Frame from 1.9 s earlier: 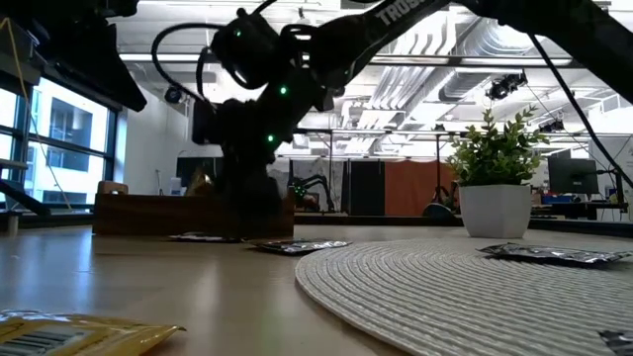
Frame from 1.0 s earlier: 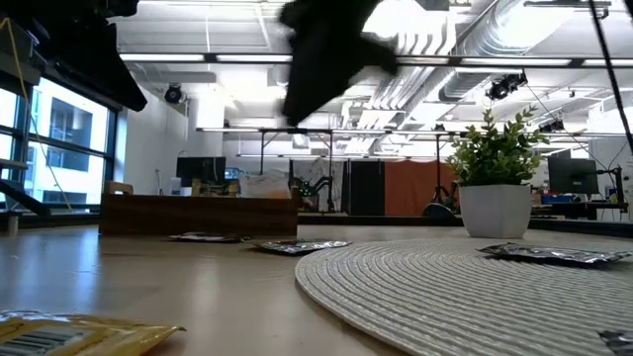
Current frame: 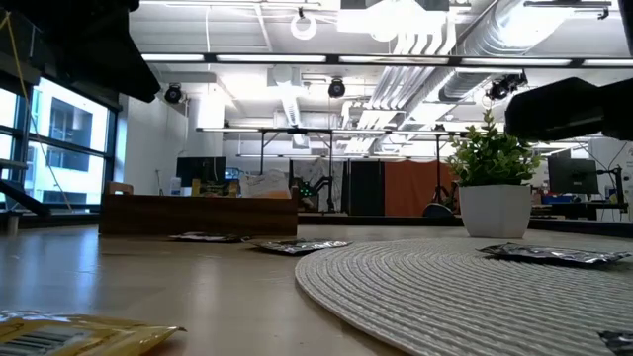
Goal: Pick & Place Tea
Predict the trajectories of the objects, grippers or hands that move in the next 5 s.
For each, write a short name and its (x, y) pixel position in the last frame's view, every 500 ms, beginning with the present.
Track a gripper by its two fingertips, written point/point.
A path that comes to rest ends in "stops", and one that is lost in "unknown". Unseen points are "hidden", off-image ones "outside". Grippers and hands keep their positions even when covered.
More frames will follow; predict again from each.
yellow tea packet: hidden hidden (572, 180) (365, 129) (212, 126) (205, 192) (215, 198) stops
round woven placemat: (490, 294) (491, 294) (476, 294) stops
black and green tea packet: (553, 254) (555, 254) (541, 254) (535, 254) stops
black foil tea packet: (621, 344) (623, 344) (586, 336) (572, 333) stops
robot's left gripper: (155, 98)/(160, 89) (155, 97)/(160, 89) (154, 98)/(159, 90) (154, 99)/(157, 91) (159, 94)/(162, 88) (158, 95)/(161, 89) (157, 95)/(161, 90) (158, 95)/(161, 89) (159, 93)/(162, 86) (164, 87)/(167, 79) (166, 85)/(169, 75)
robot's right gripper: outside outside outside (319, 113)/(319, 113) (222, 112)/(222, 112) (213, 175)/(213, 174) (221, 149)/(224, 140) (257, 30)/(258, 39) outside/(501, 31) (623, 198)/(560, 206) (600, 245)/(563, 235)

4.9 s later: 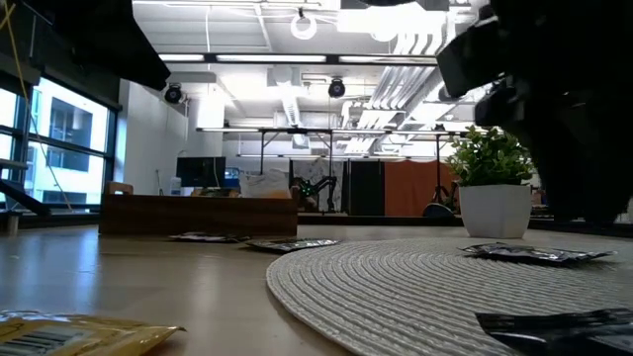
round woven placemat: (470, 295) (485, 289) (478, 287) (475, 287) (475, 287) (475, 287) (475, 287) (475, 287) (465, 289) (454, 292) (458, 289)
black and green tea packet: (535, 254) (534, 247) (506, 248) (492, 248) (492, 248) (487, 247) (459, 250) (458, 250) (444, 248) (430, 245) (432, 241)
black foil tea packet: (572, 333) (579, 318) (572, 316) (568, 315) (568, 315) (568, 315) (568, 315) (568, 315) (559, 318) (548, 321) (549, 318)
black foil tea packet: (291, 244) (288, 243) (279, 243) (275, 243) (275, 243) (275, 243) (275, 243) (275, 243) (271, 243) (264, 243) (264, 242)
robot's left gripper: (166, 85)/(169, 75) (166, 85)/(169, 75) (166, 85)/(169, 75) (163, 86)/(166, 75) (165, 82)/(168, 69) (165, 83)/(168, 70) (163, 83)/(166, 70) (171, 91)/(173, 78) (191, 85)/(191, 70) (192, 85)/(193, 71) (220, 92)/(221, 73)
robot's right gripper: (600, 229)/(568, 221) (605, 268)/(567, 255) (565, 251)/(560, 249) (490, 211)/(483, 209) (495, 224)/(453, 222) (486, 260)/(473, 259) (425, 220)/(424, 220) (475, 229)/(457, 231) (469, 269)/(468, 270) (469, 260)/(468, 259) (463, 253)/(463, 253)

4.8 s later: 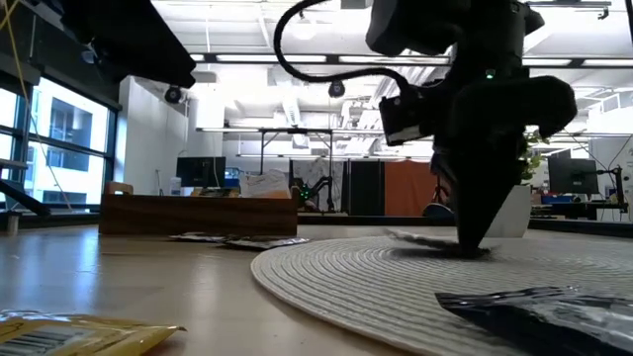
black and green tea packet: (439, 242) (422, 239) (405, 235) (387, 228) (362, 207) (338, 186) (292, 147) (232, 96) (172, 45) (168, 67) (164, 88)
robot's left gripper: (194, 82)/(194, 67) (295, 133)/(299, 110) (331, 203)/(342, 181) (341, 222)/(354, 202) (344, 218)/(352, 205) (335, 203)/(336, 202) (211, 78)/(211, 78) (151, 35)/(151, 35) (154, 32)/(154, 32) (152, 36)/(152, 35) (150, 49)/(148, 35)
robot's right gripper: (467, 252)/(467, 252) (460, 252)/(460, 252) (430, 241)/(430, 241) (414, 234)/(414, 234) (390, 223)/(390, 223) (380, 205)/(379, 204) (319, 43)/(325, 58) (223, 27)/(230, 44) (190, 29)/(193, 45) (190, 45)/(190, 47) (189, 84)/(189, 84)

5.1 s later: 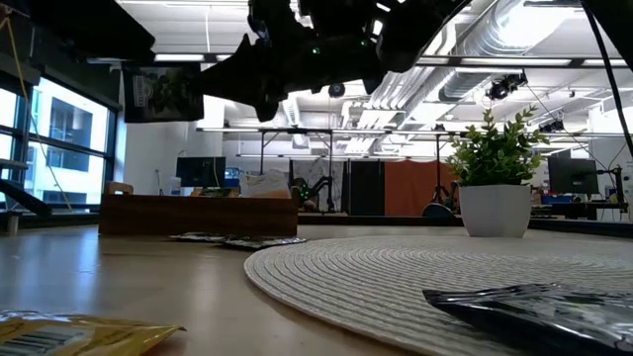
black and green tea packet: (163, 92) (176, 119) (190, 146) (192, 153) (188, 147) (178, 141) (162, 144) (149, 160) (145, 174) (149, 181) (151, 189)
robot's left gripper: (157, 56)/(155, 42) (188, 108)/(184, 96) (210, 136)/(206, 131) (218, 122)/(216, 118) (216, 123)/(215, 120) (214, 125)/(214, 125) (165, 82)/(165, 82) (153, 142)/(153, 142) (151, 148)/(151, 148) (153, 144)/(154, 144) (160, 143)/(167, 142)
robot's right gripper: (188, 82)/(188, 82) (204, 122)/(204, 122) (213, 137)/(213, 137) (213, 138)/(213, 138) (208, 127)/(208, 127) (209, 129)/(210, 131) (210, 132)/(217, 142) (208, 128)/(216, 139) (207, 127)/(215, 138) (201, 113)/(208, 124) (201, 113)/(208, 125)

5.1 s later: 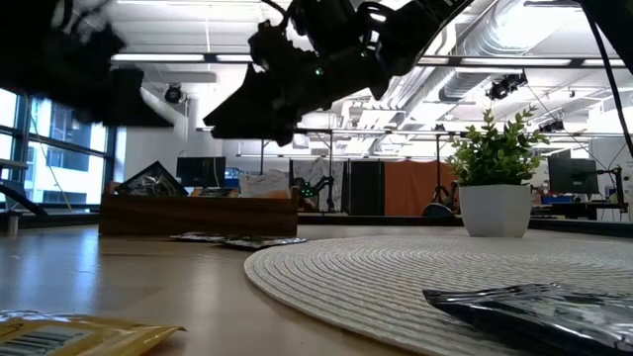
wooden tea box: (199, 213) (199, 213) (199, 213) (199, 213) (199, 213) (199, 213) (199, 213) (199, 213) (199, 213) (196, 213) (186, 213)
yellow tea packet: (215, 198) (215, 198) (215, 198) (215, 198) (215, 198) (215, 198) (215, 198) (215, 198) (215, 198) (212, 198) (202, 198)
black and green tea packet: hidden hidden hidden hidden hidden hidden hidden (130, 111) (135, 136) (142, 174) (145, 188)
robot's left gripper: (168, 122)/(175, 120) (172, 24)/(169, 9) (65, 160)/(52, 144) outside outside outside outside (25, 136)/(25, 136) (153, 115)/(153, 115) (142, 158)/(142, 158) (156, 174)/(156, 174)
robot's right gripper: (204, 121)/(211, 132) (233, 179)/(236, 182) (213, 154)/(218, 165) (194, 128)/(198, 140) (36, 120)/(49, 133) outside outside (127, 175)/(127, 175) (240, 193)/(240, 193) (253, 217)/(253, 217) (244, 215)/(244, 215)

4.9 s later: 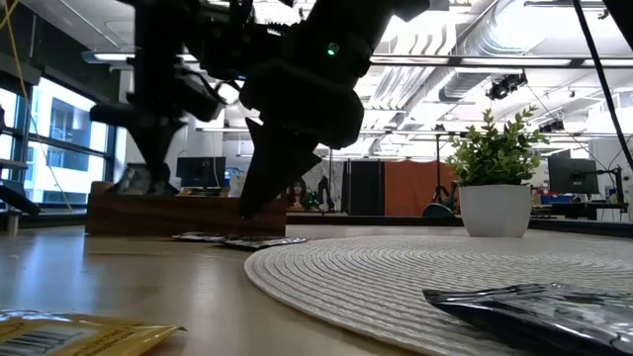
black and green tea packet: (209, 237) (209, 237) (209, 237) (209, 237) (209, 237) (209, 237) (210, 237) (212, 236) (207, 217) (188, 182) (168, 156)
robot's left gripper: (159, 173)/(159, 173) (159, 177)/(155, 179) (147, 136)/(138, 142) (155, 88)/(152, 82) (153, 180)/(159, 170) (173, 215)/(182, 208) (182, 239)/(193, 234) (194, 234)/(201, 230) (195, 226)/(195, 225) (160, 146)/(160, 146) (145, 119)/(145, 119)
robot's right gripper: (244, 215)/(244, 215) (240, 214)/(240, 214) (239, 214)/(239, 214) (301, 165)/(301, 165) (241, 191)/(241, 191) (248, 232)/(248, 232) (246, 239)/(246, 239) (243, 240)/(243, 240) (245, 237)/(245, 237) (244, 208)/(244, 208) (245, 208)/(245, 208)

